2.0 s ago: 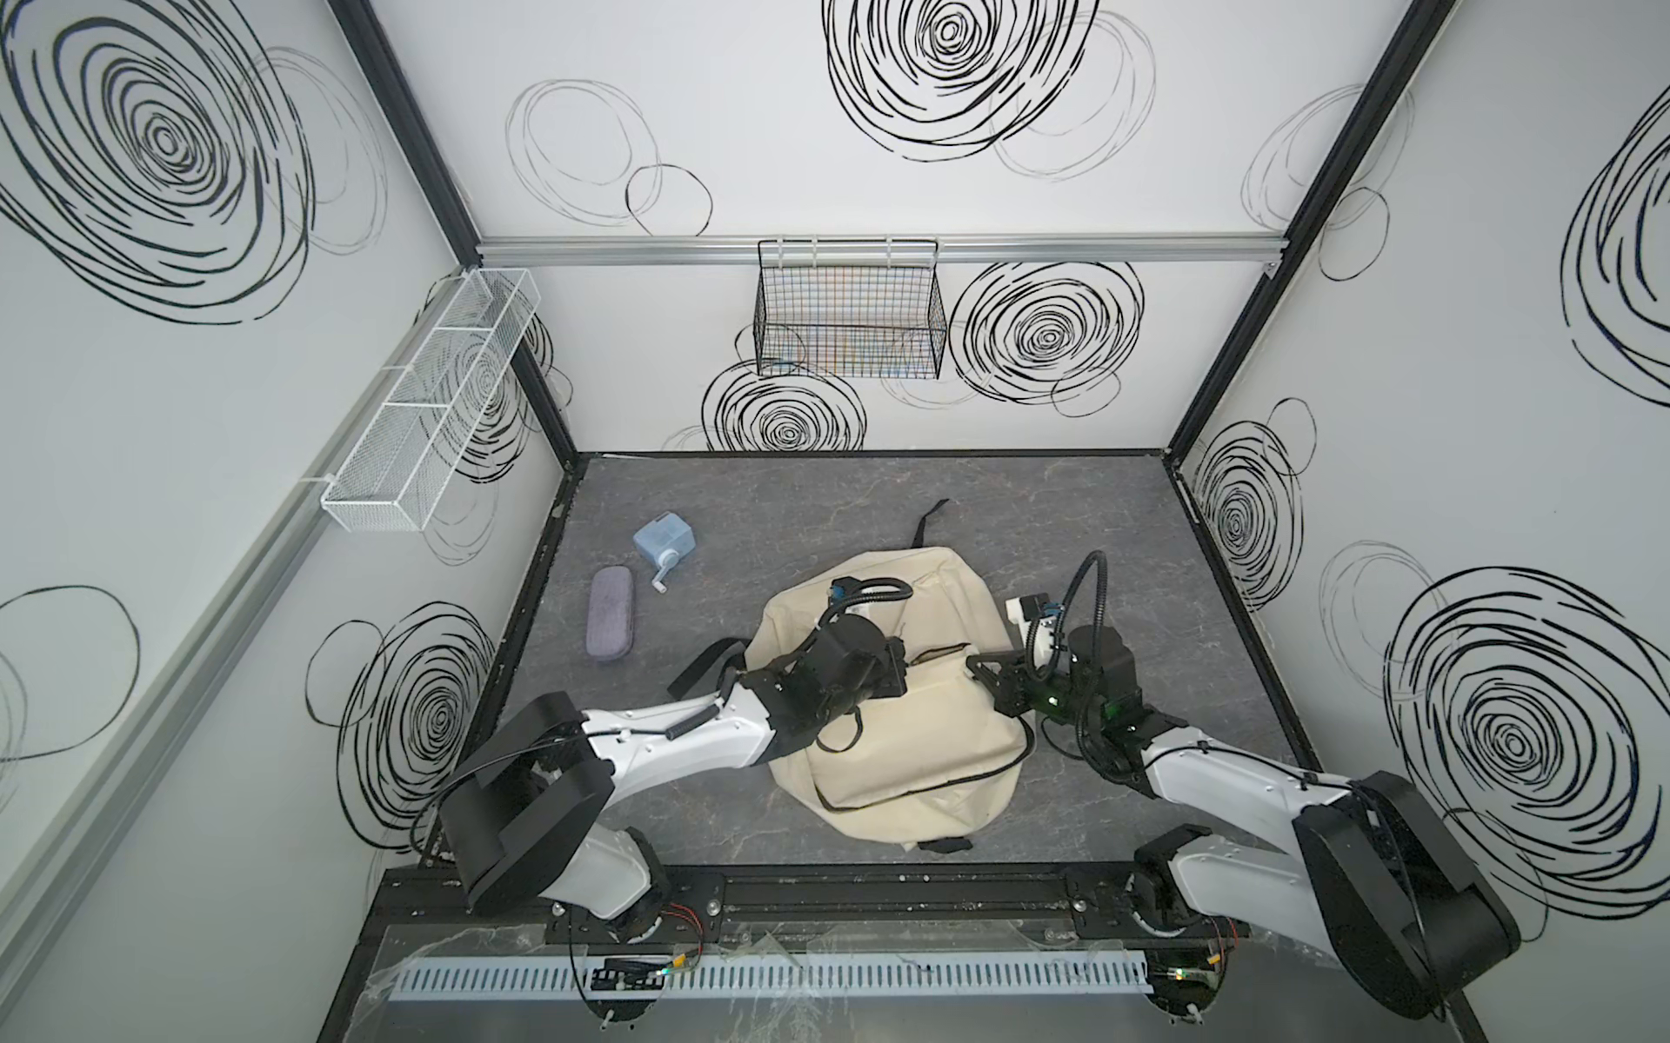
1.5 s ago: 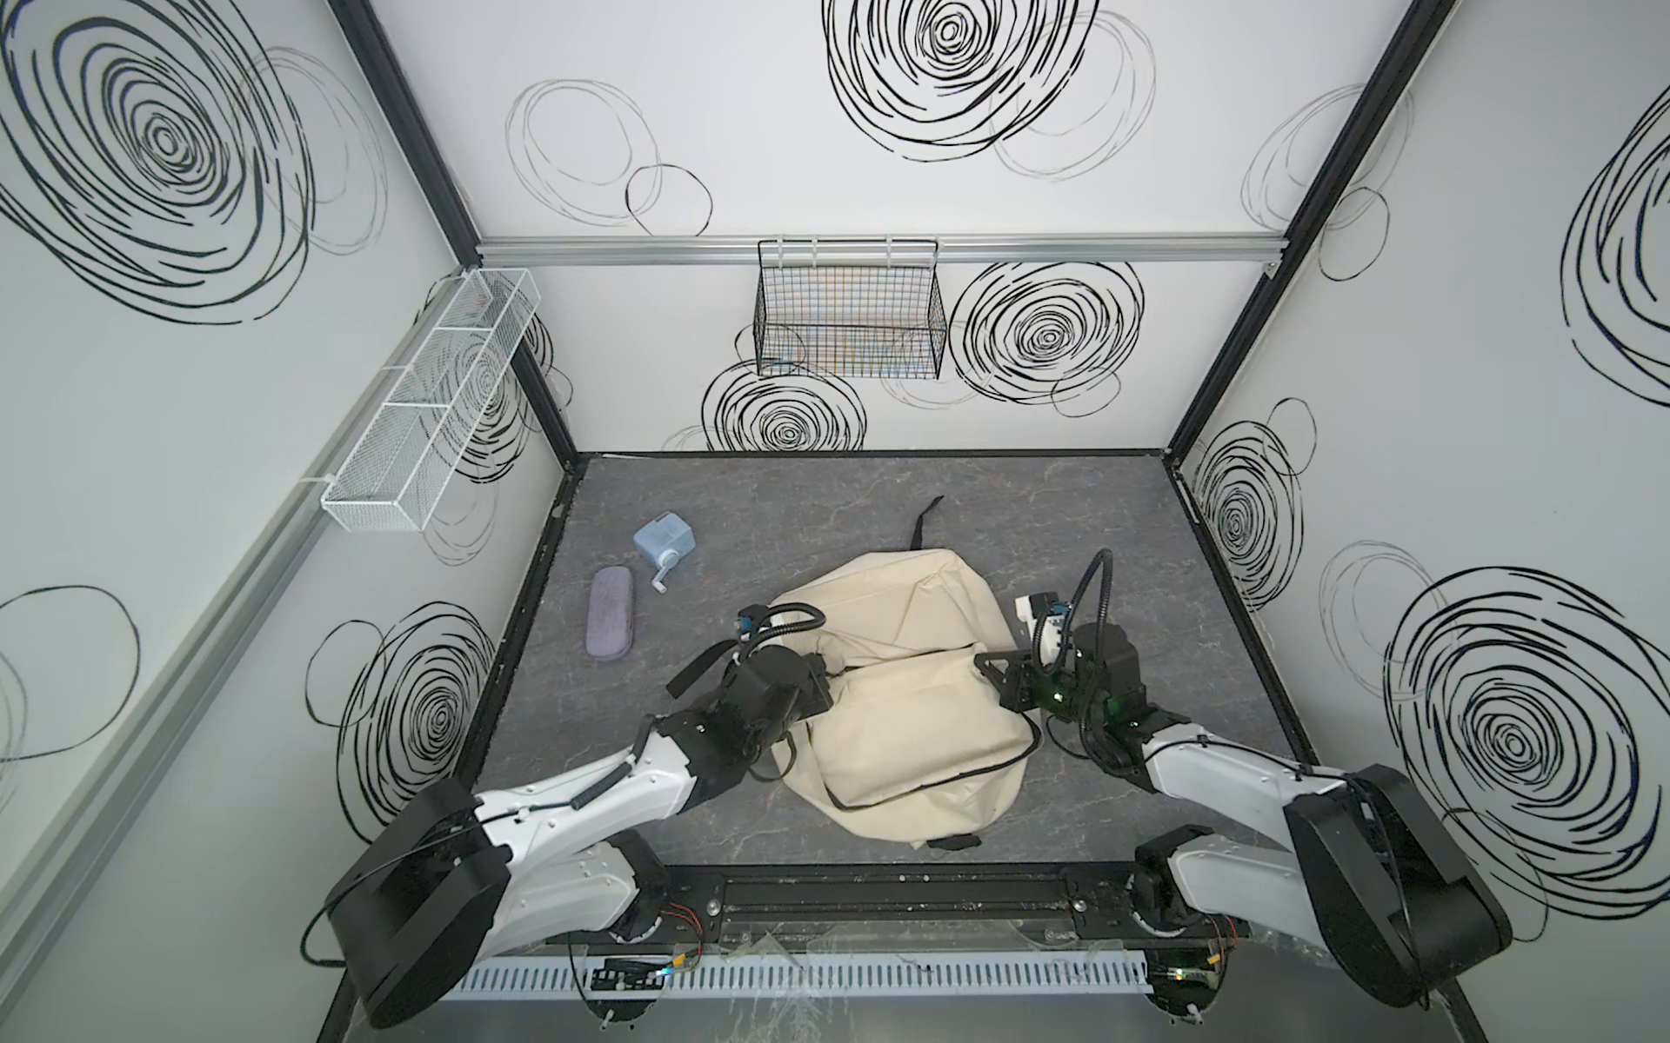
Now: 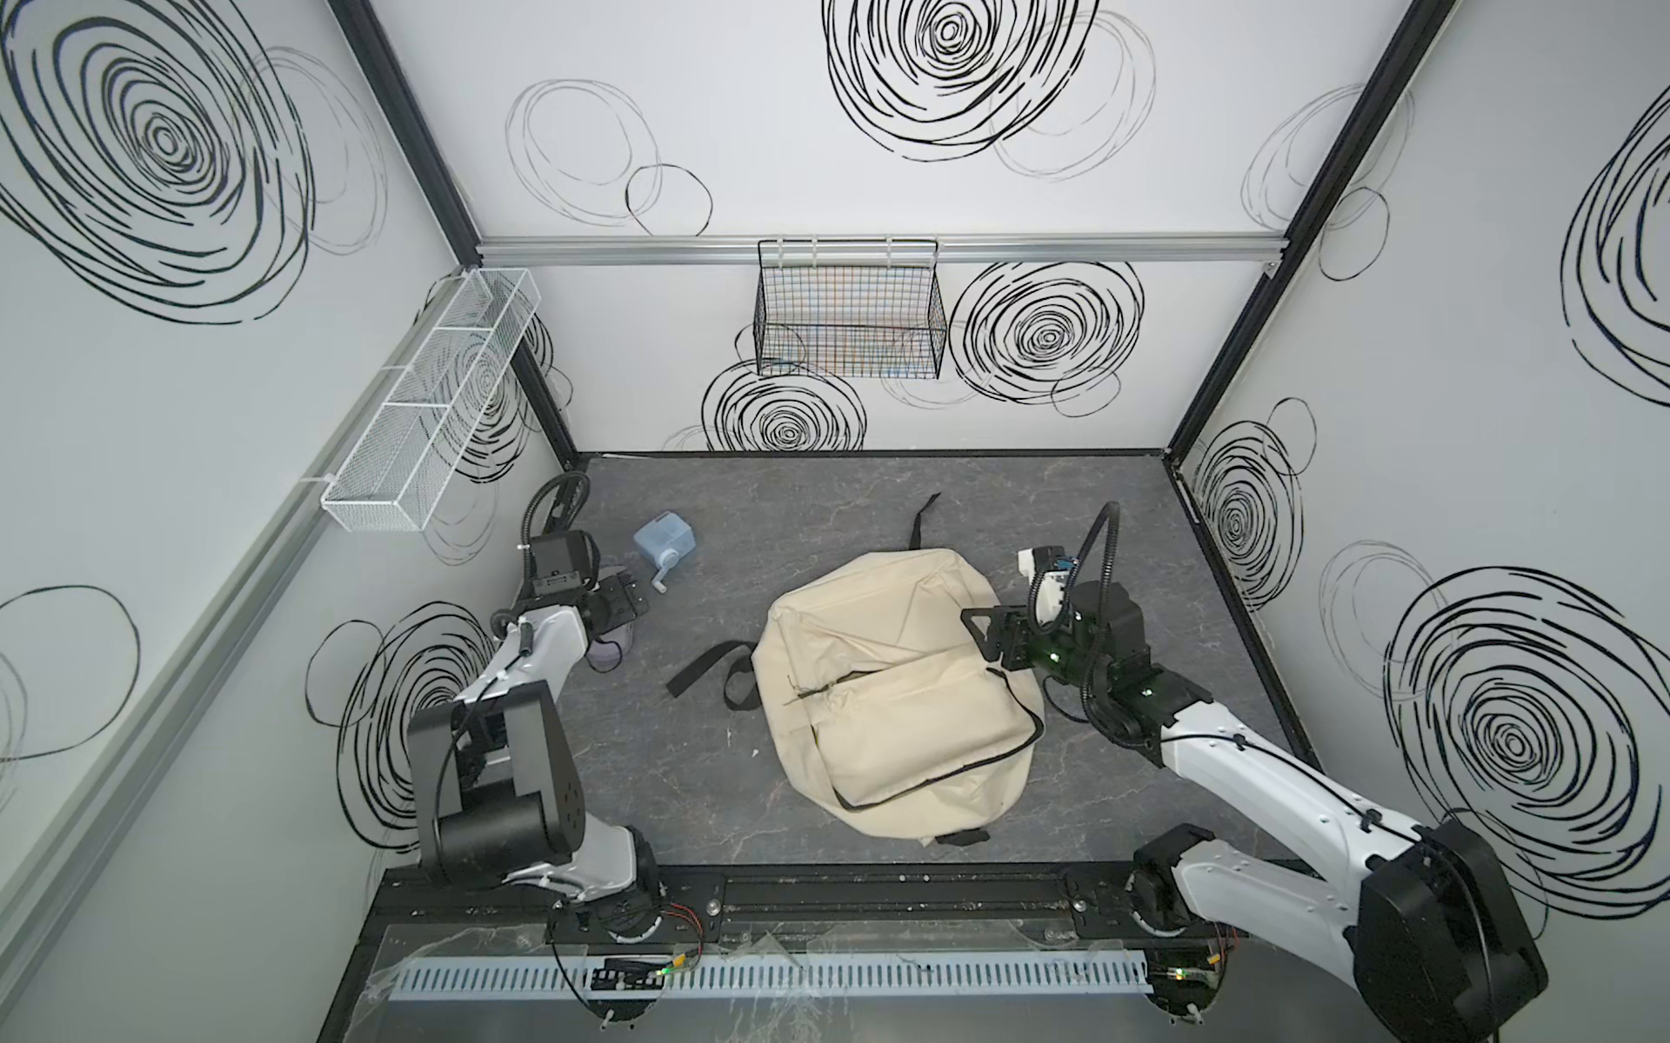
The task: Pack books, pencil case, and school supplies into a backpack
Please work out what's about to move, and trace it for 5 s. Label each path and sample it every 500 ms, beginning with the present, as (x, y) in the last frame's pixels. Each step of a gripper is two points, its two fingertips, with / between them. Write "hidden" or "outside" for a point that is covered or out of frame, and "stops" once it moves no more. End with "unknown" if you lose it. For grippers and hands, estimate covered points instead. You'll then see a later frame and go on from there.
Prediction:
purple pencil case: (611, 613) (612, 614) (613, 615) (651, 570) (757, 531) (872, 543) (895, 545) (923, 536) (986, 542) (1002, 592) (1005, 621)
robot's left gripper: (575, 626)/(632, 599) (582, 634)/(639, 613) (601, 637)/(640, 627) (606, 608)/(646, 600) (751, 545)/(794, 553) (853, 581)/(895, 603) (859, 572)/(904, 593) (851, 565)/(919, 598) (798, 549)/(866, 583) (856, 616)/(896, 656) (863, 637)/(895, 686)
robot's right gripper: (961, 615)/(992, 612) (944, 623)/(974, 617) (944, 620)/(974, 614) (947, 606)/(976, 598) (925, 551)/(951, 546) (885, 551)/(910, 545) (883, 552)/(896, 550) (903, 547)/(914, 546) (999, 524)/(1009, 526) (1009, 610)/(1021, 615) (1009, 612)/(1020, 617)

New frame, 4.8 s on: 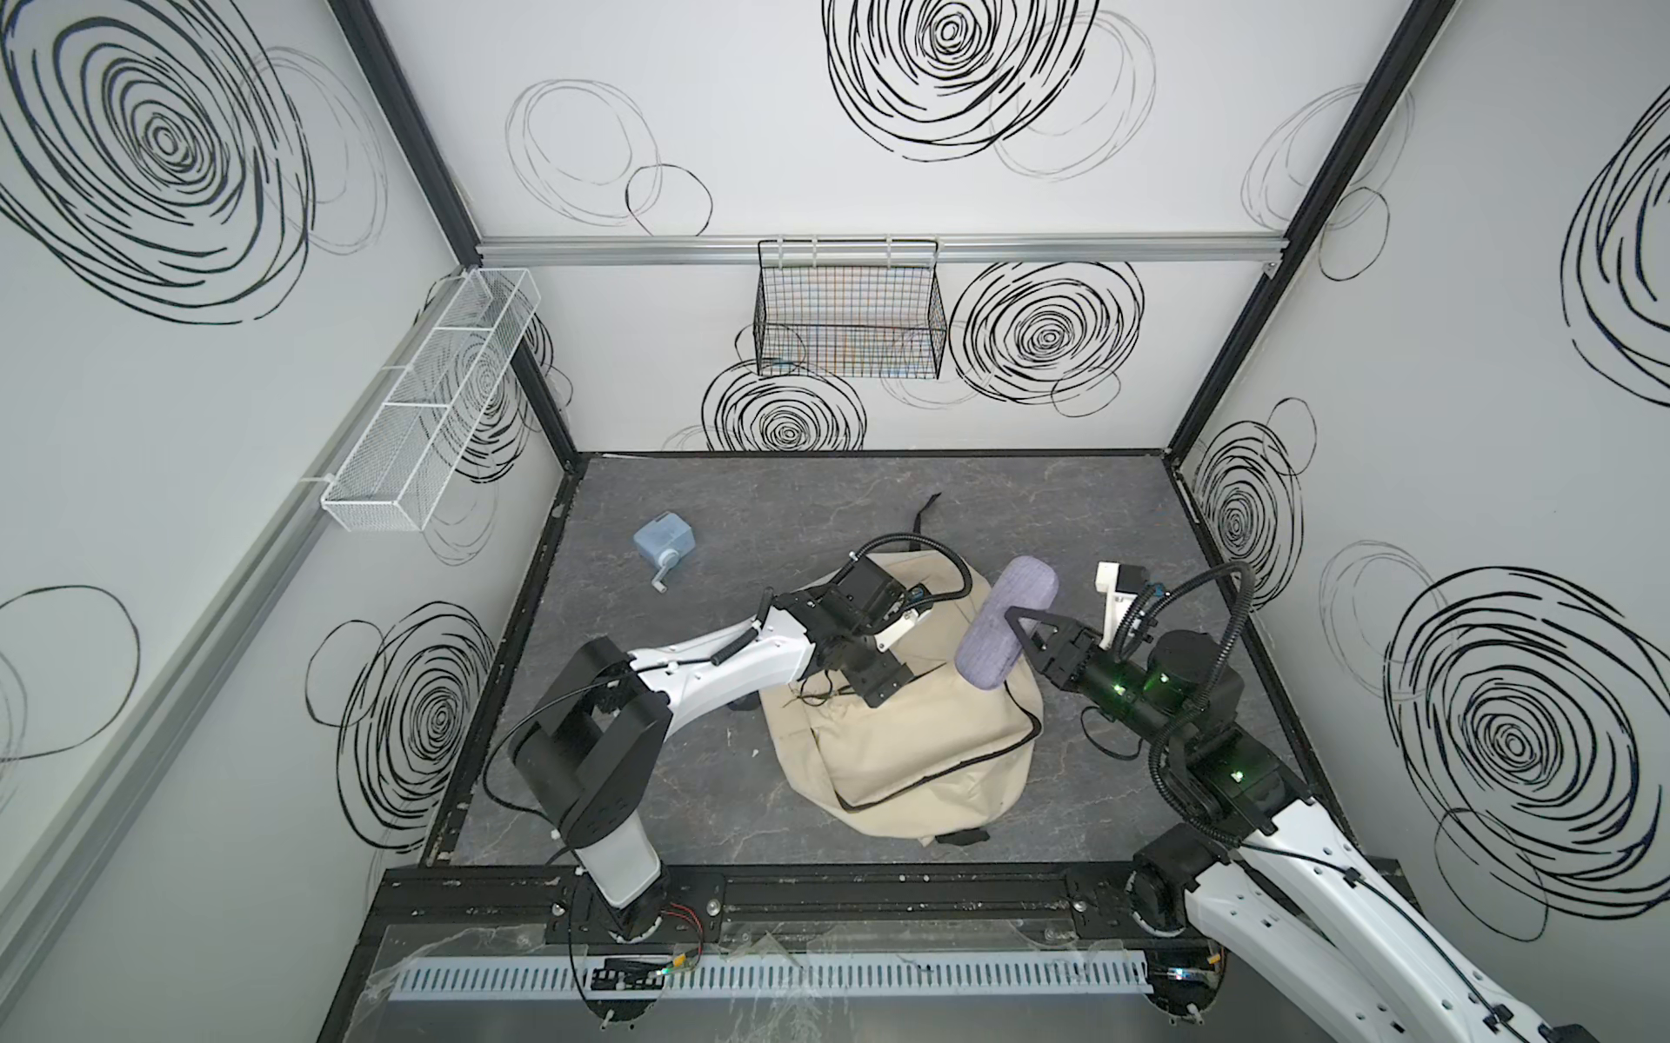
purple pencil case: (1005, 621) (1005, 621) (1005, 623) (1005, 625) (979, 652) (947, 686) (922, 697) (912, 678) (904, 659) stops
robot's left gripper: (864, 635)/(898, 683) (866, 635)/(884, 661) (863, 640)/(888, 682) (856, 637)/(874, 670) (856, 630)/(857, 631) (865, 627)/(866, 627) (876, 628)/(877, 628) (883, 633)/(884, 633) (904, 646)/(905, 646) stops
robot's right gripper: (1009, 612)/(1020, 617) (1008, 614)/(1020, 618) (1008, 614)/(1020, 619) (1007, 616)/(1018, 621) (1000, 621)/(1010, 628) (964, 663)/(968, 678) (934, 679)/(937, 698) (932, 653)/(933, 672) (934, 616)/(935, 635) (934, 612)/(940, 645) (922, 634)/(925, 644)

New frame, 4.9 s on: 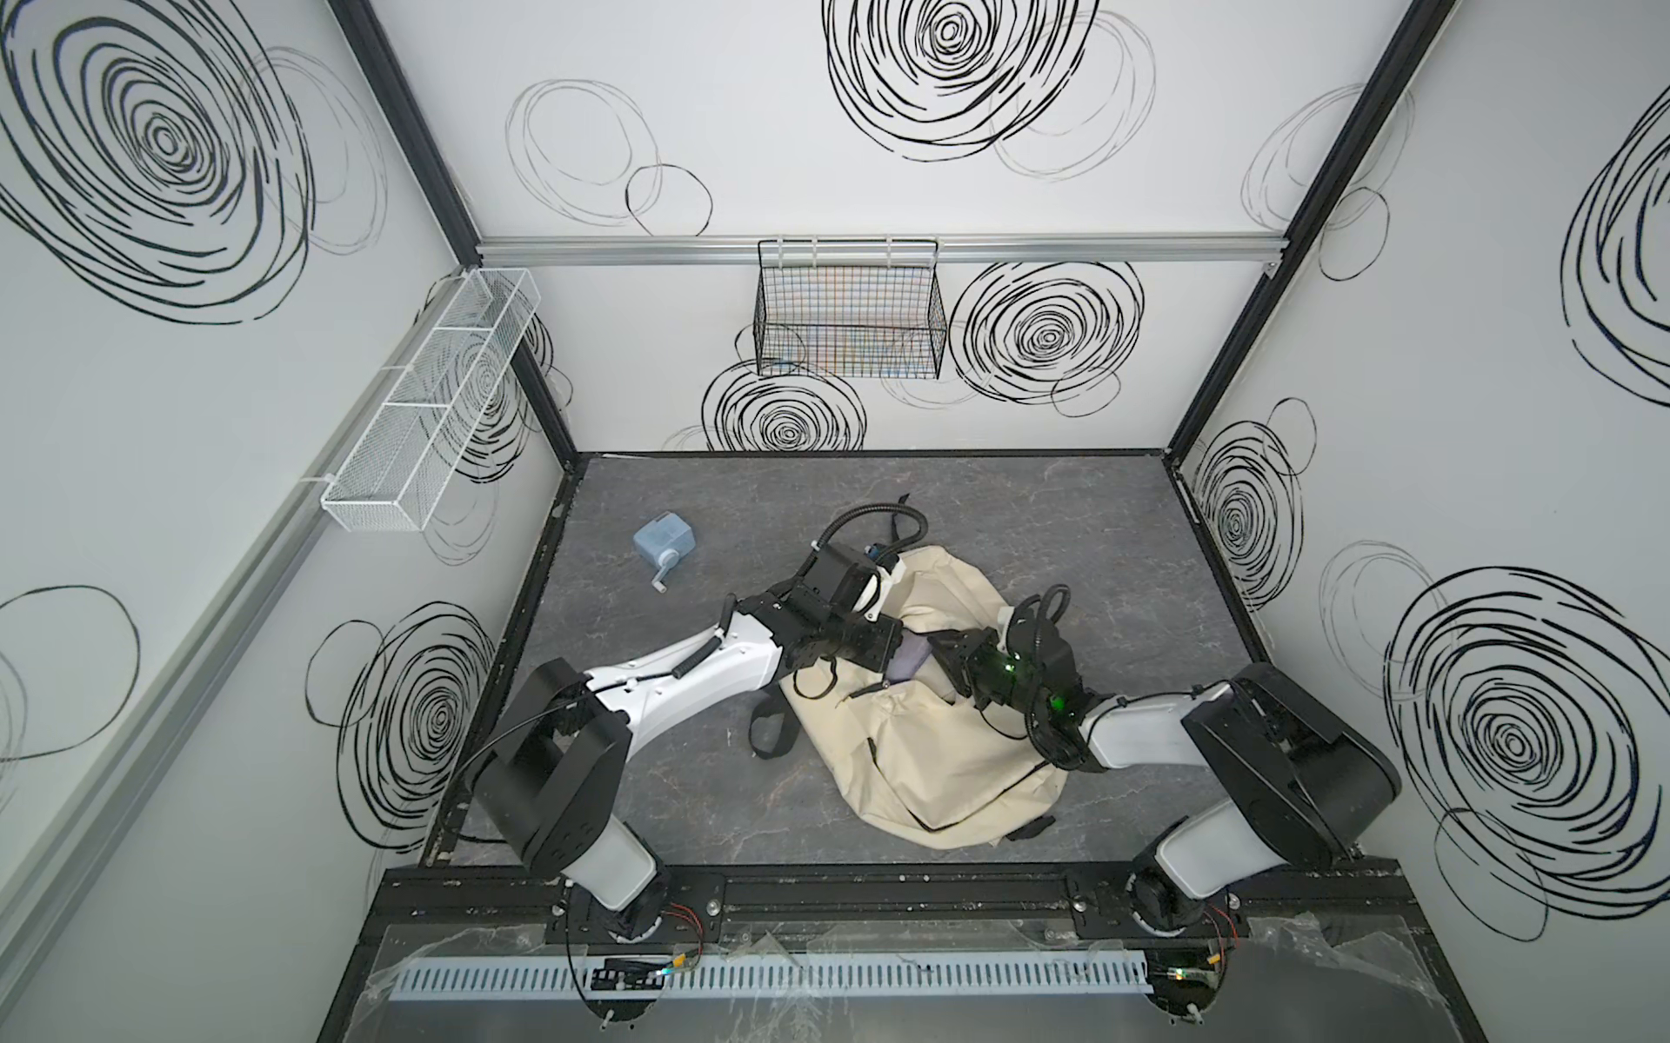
light blue pencil sharpener: (665, 545) (665, 545) (665, 545) hidden hidden (665, 545) (667, 543) (713, 515) (797, 501) (853, 562) (878, 583)
robot's left gripper: (901, 642)/(901, 642) (892, 639)/(902, 643) (803, 541)/(857, 554) (667, 519)/(726, 516) (635, 517)/(686, 527) (643, 524)/(691, 540) (649, 534)/(689, 547) (674, 486)/(710, 495) (791, 486)/(825, 515) (857, 530)/(883, 573) (872, 552)/(894, 601)
robot's right gripper: (929, 639)/(933, 652) (910, 626)/(916, 643) (940, 626)/(954, 646) (936, 599)/(957, 610) (891, 600)/(914, 604) (883, 605)/(905, 608) (881, 608)/(903, 611) (889, 540)/(915, 542) (888, 512)/(919, 509) (867, 539)/(905, 528) (859, 572)/(888, 562)

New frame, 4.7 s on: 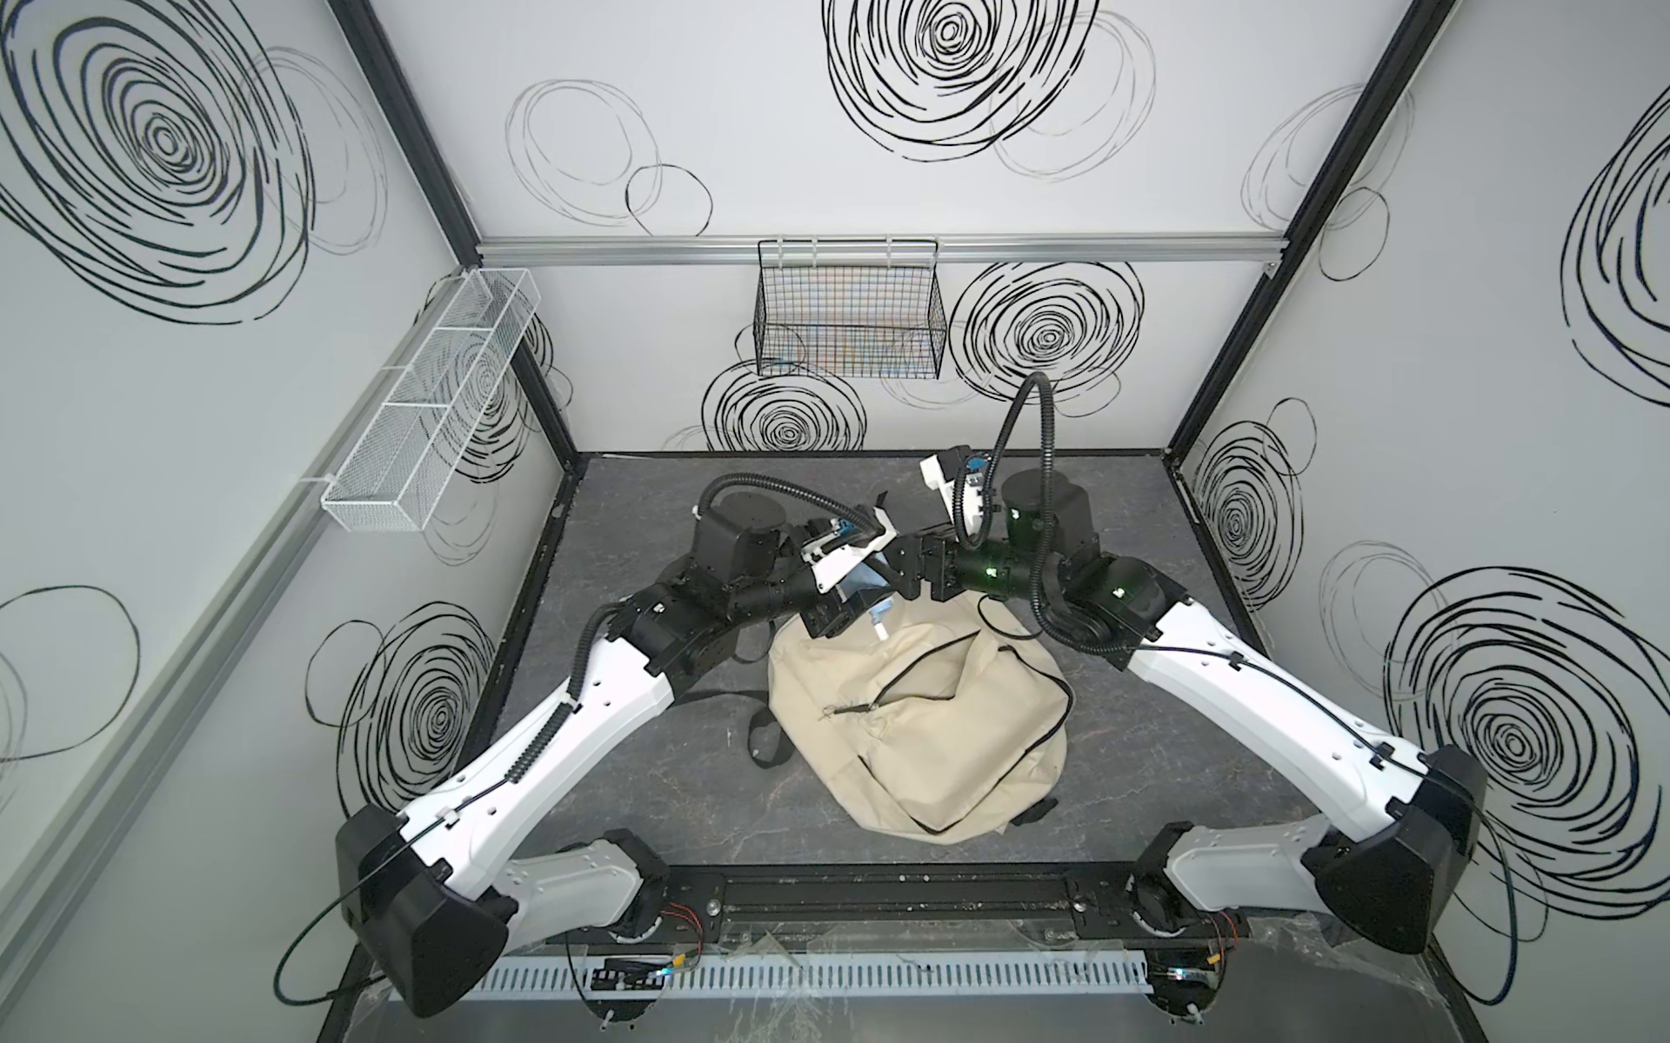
light blue pencil sharpener: (866, 579) (886, 585) (977, 616) (991, 667) (976, 682) (962, 683) (959, 672) (961, 657) (961, 649) (952, 656) (945, 648)
robot's left gripper: (867, 543)/(891, 589) (874, 547)/(897, 599) (867, 545)/(914, 605) (887, 634)/(927, 678) (905, 659)/(919, 675) (913, 655)/(914, 655) (924, 650)/(925, 650) stops
robot's right gripper: (864, 553)/(901, 541) (868, 567)/(893, 561) (988, 581)/(1011, 588) (989, 652)/(1009, 664) (977, 657)/(993, 673) (954, 657)/(966, 677) (958, 631)/(966, 655) (956, 625)/(962, 652) (964, 617)/(968, 646) (937, 627)/(946, 654) (932, 621)/(941, 646)

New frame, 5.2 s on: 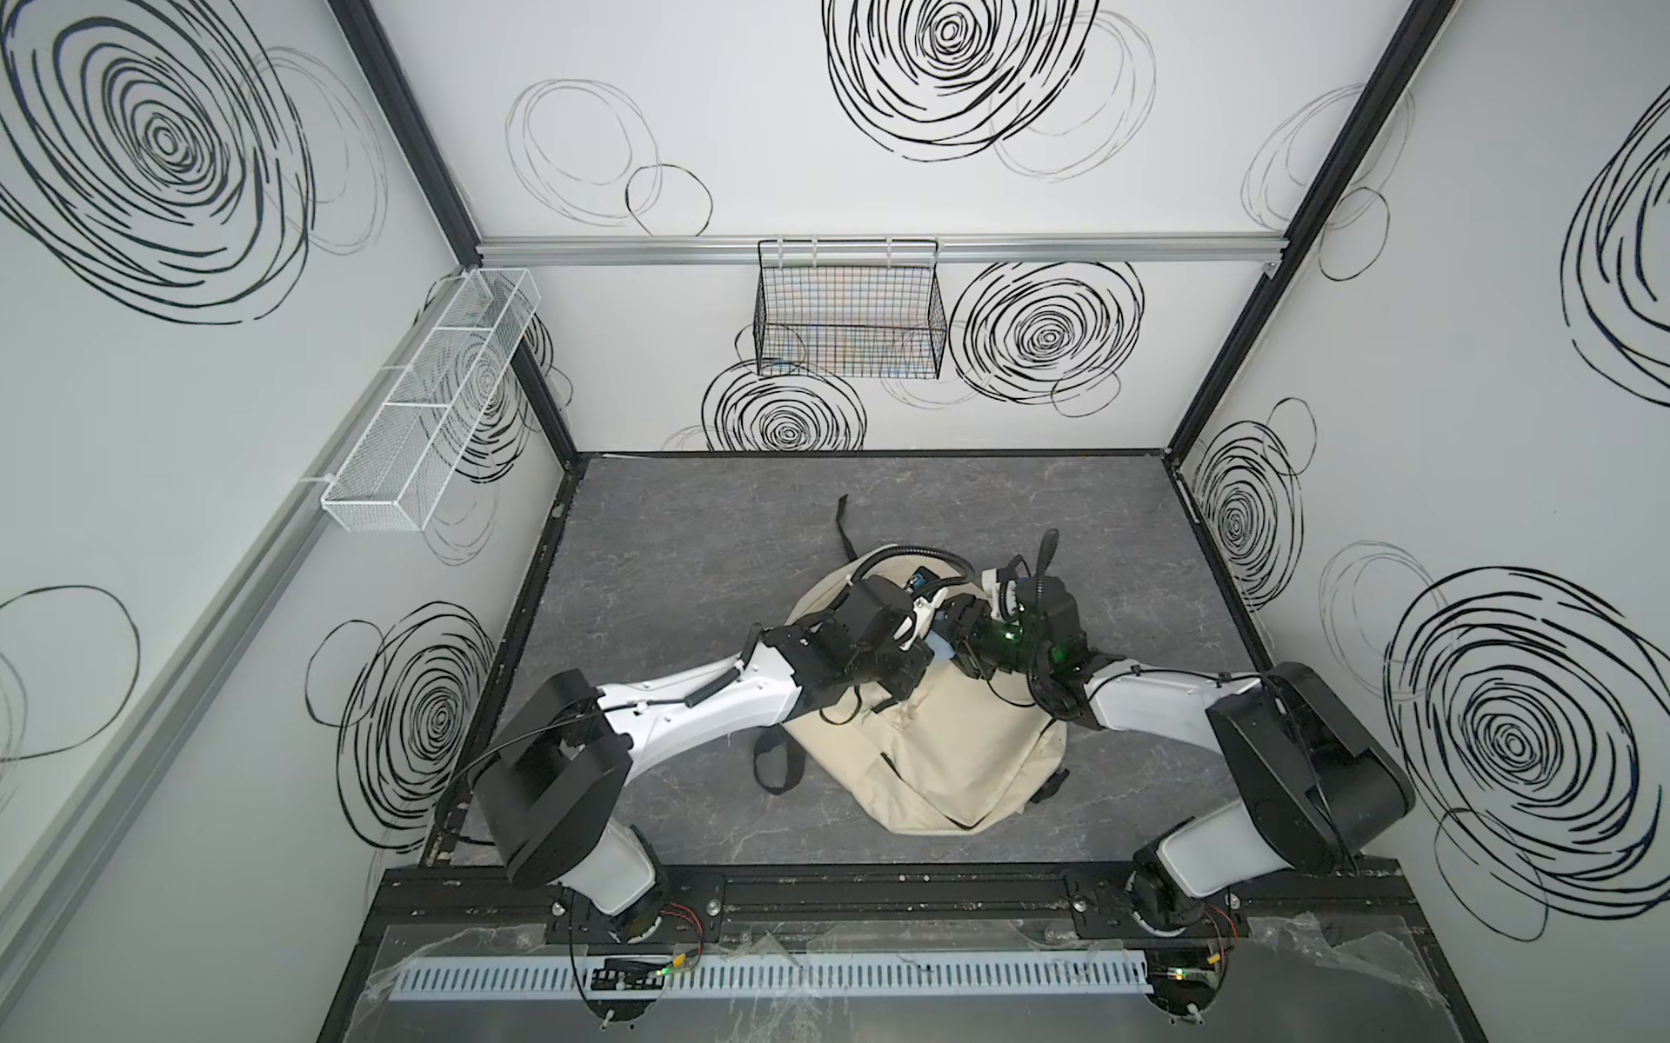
beige backpack: (924, 694) (924, 694) (923, 694) (917, 696) (903, 694) (898, 696) (890, 696) (887, 695) stops
light blue pencil sharpener: (942, 644) (947, 652) (941, 652) (936, 649) (926, 644) (911, 649) (892, 654) (887, 657) (882, 661) stops
robot's left gripper: (926, 651)/(927, 651) (926, 652)/(926, 653) (926, 653)/(926, 654) (927, 655)/(927, 656) (915, 659)/(916, 660) (898, 659)/(898, 660) (879, 663)/(880, 664) (877, 659)/(878, 660) (870, 657)/(871, 658) stops
robot's right gripper: (915, 612)/(931, 638) (938, 633)/(965, 658) (924, 633)/(944, 649) (918, 625)/(933, 644) (895, 624)/(910, 641) (885, 639)/(908, 657) (873, 653)/(892, 661) (865, 665)/(892, 672) (902, 622)/(927, 624) (880, 625)/(918, 625) (875, 615)/(902, 615)

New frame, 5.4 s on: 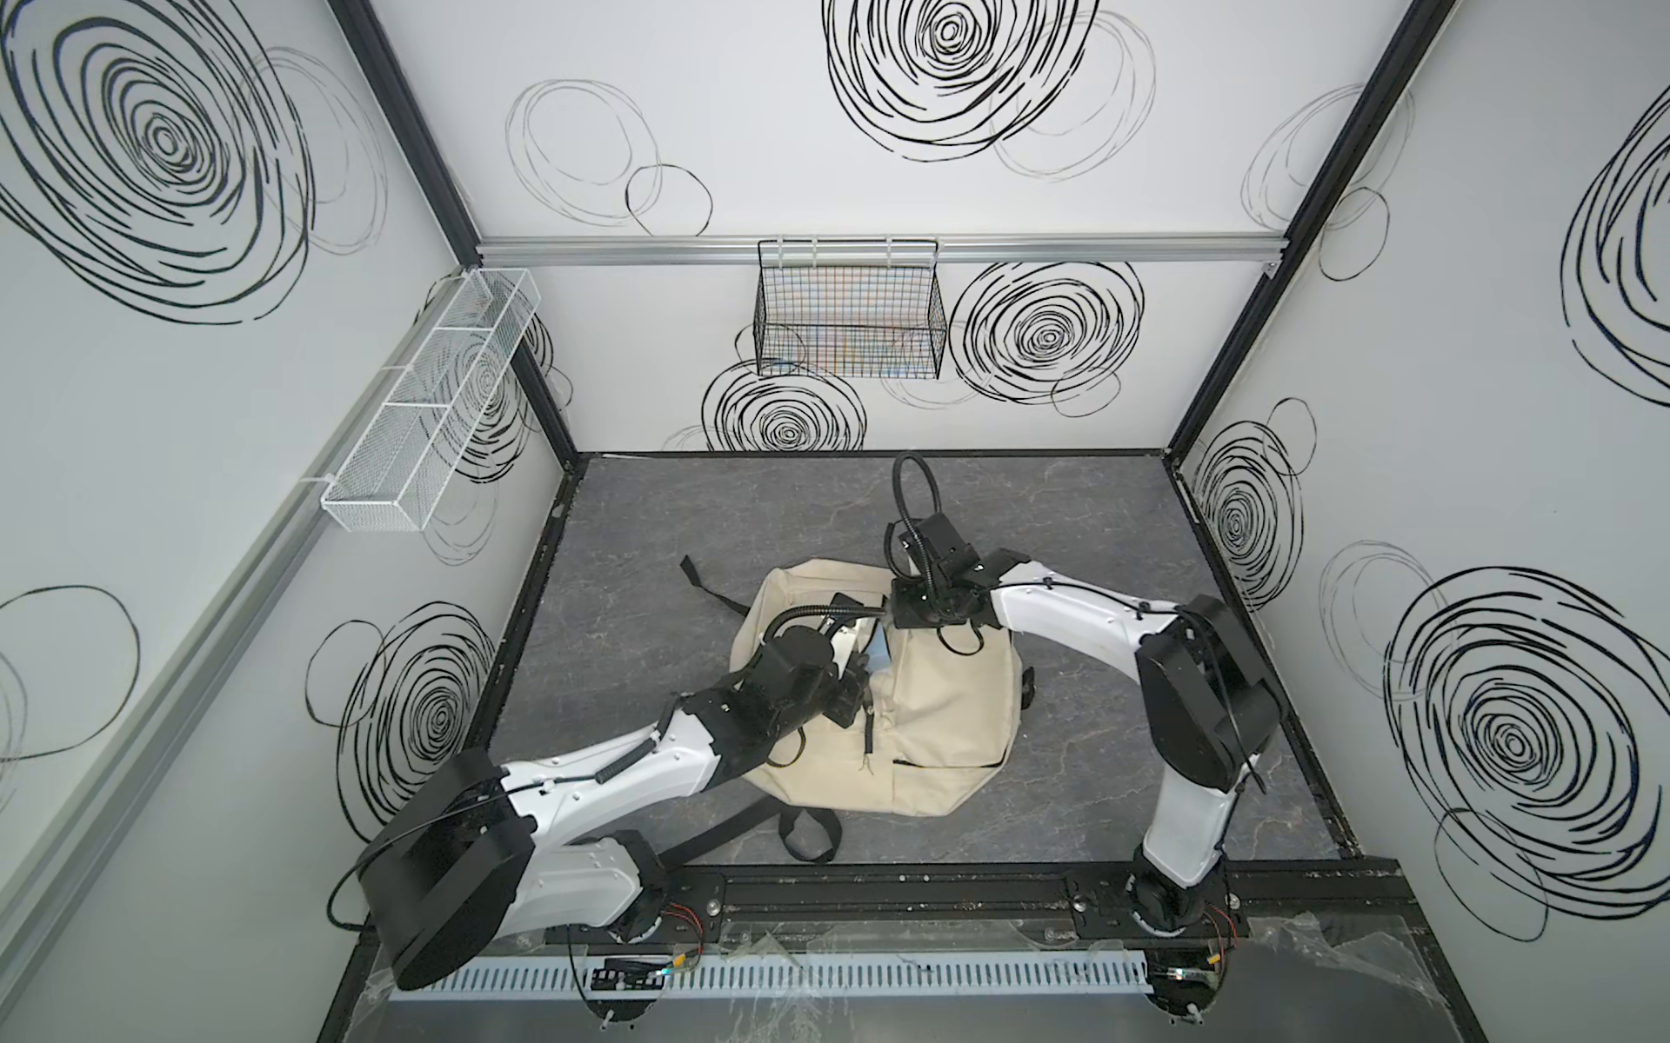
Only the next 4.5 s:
light blue pencil sharpener: (872, 647) (887, 644) (898, 654) (898, 652) (898, 652) (900, 653) (904, 656) (905, 657) (905, 647) (901, 632)
robot's left gripper: (863, 658)/(864, 658) (861, 637)/(862, 638) (875, 641)/(876, 641) (873, 639)/(873, 639) (873, 639)/(873, 640) (873, 639)/(873, 640) (885, 628)/(919, 661) (860, 622)/(889, 642) (871, 655)/(871, 655) (878, 653)/(878, 653)
robot's right gripper: (902, 607)/(908, 607) (941, 625)/(943, 627) (936, 639)/(939, 641) (926, 626)/(946, 624) (909, 630)/(934, 626) (917, 642)/(939, 643) (942, 661)/(951, 662) (907, 697)/(914, 697) (917, 656)/(925, 656) (908, 642)/(922, 642)

